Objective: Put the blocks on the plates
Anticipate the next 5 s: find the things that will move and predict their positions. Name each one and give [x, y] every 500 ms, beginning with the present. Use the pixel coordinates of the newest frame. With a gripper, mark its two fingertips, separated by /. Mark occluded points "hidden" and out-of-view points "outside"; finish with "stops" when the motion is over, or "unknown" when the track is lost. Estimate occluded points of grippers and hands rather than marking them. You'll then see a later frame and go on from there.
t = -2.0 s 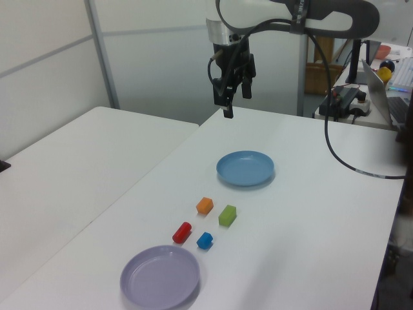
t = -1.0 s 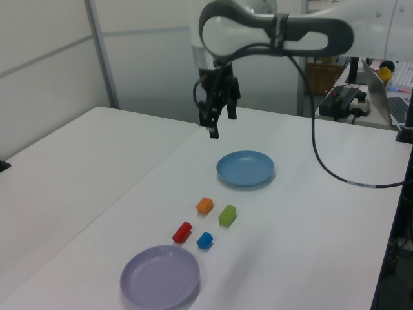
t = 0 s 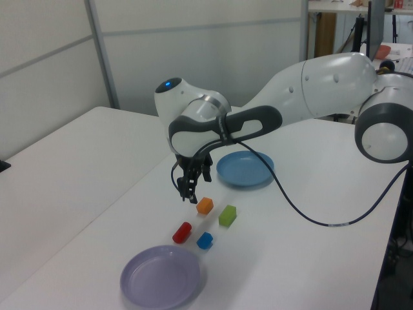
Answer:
orange block: [205, 206] [205, 206] [204, 206] [204, 205] [209, 169] [239, 158] [232, 167] [229, 170] [229, 170] hidden hidden
green block: [227, 216] [227, 216] [227, 216] [227, 216] [227, 216] [227, 216] [227, 216] [227, 216] [227, 216] [227, 217] [216, 213]
gripper: [208, 182]/[195, 201] [205, 191]/[193, 212] [207, 198]/[198, 218] [205, 202]/[200, 215] [210, 165]/[203, 176] [243, 155]/[235, 164] [239, 155]/[228, 169] [234, 170]/[224, 191] [236, 197]/[228, 220] [230, 207]/[224, 229] [219, 204]/[214, 222]

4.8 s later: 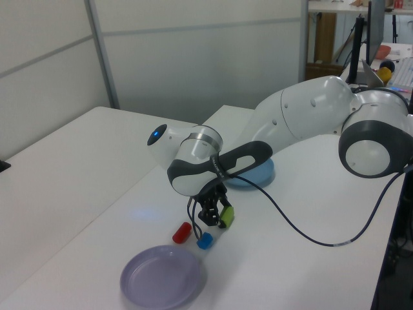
green block: [226, 216] [204, 208] [222, 169] [234, 172] [243, 174] [243, 174] [243, 174] hidden [243, 174] [243, 174] hidden
red cylinder block: [182, 232] [182, 232] [182, 232] [182, 232] [182, 232] [182, 232] [182, 233] [181, 234] [173, 234] [156, 243] [155, 271]
gripper: [229, 208]/[223, 226] [206, 200]/[201, 218] [226, 162]/[218, 176] [249, 163]/[240, 177] [240, 153]/[227, 172] [199, 184]/[186, 207] [190, 216]/[176, 239] [186, 229]/[174, 250] [180, 223]/[170, 240] [160, 235]/[149, 253] [161, 245]/[147, 273]

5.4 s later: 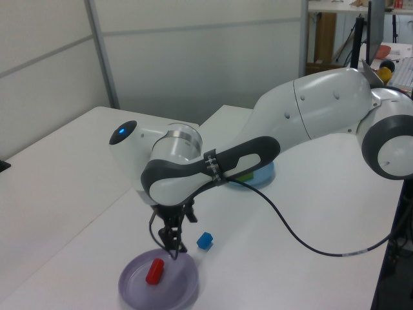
blue block: [205, 241] [205, 241] [205, 241] [205, 238] [183, 238] [177, 263] [174, 267] stops
gripper: [192, 224]/[181, 251] [213, 218]/[203, 244] [213, 228]/[204, 253] [208, 232]/[203, 245] [186, 231]/[181, 242] [176, 240]/[168, 260] [183, 176]/[168, 200] [211, 153]/[194, 172] [217, 152]/[199, 169] [222, 132]/[202, 149] [239, 99]/[217, 114]

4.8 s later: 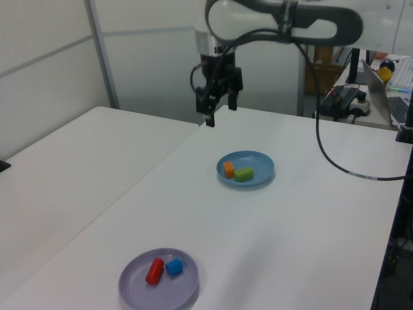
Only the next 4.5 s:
gripper: [232, 110]/[211, 125] [244, 97]/[223, 112] [246, 101]/[225, 116] [245, 101]/[225, 116] [244, 100]/[228, 116] [245, 99]/[230, 116] stops

